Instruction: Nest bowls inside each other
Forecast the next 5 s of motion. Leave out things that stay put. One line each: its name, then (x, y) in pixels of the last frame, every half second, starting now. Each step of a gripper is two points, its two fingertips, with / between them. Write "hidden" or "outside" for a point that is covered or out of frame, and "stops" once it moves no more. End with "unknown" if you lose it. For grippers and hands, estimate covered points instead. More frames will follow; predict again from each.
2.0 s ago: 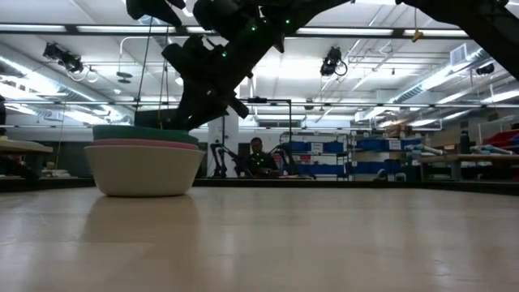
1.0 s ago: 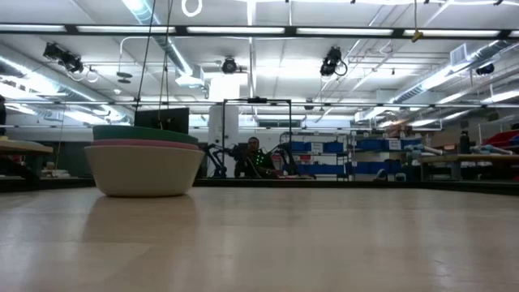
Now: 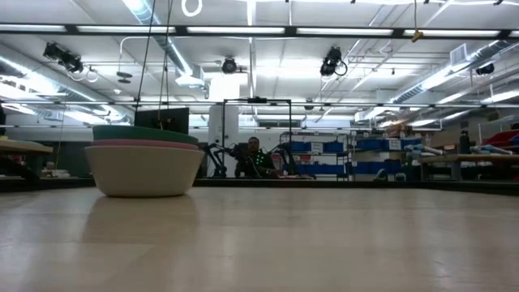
robot's left gripper: outside outside outside (118, 3)/outside (127, 18)/outside (135, 36)/(121, 18) (139, 78)/(125, 69) (138, 81)/(123, 72) (134, 80)/(112, 71) (135, 73)/(113, 63) (135, 73)/(113, 62)
robot's right gripper: outside outside outside outside/(396, 5) (414, 24)/(404, 38) (409, 57)/(401, 69) (413, 74)/(403, 82) (413, 79)/(403, 86) stops

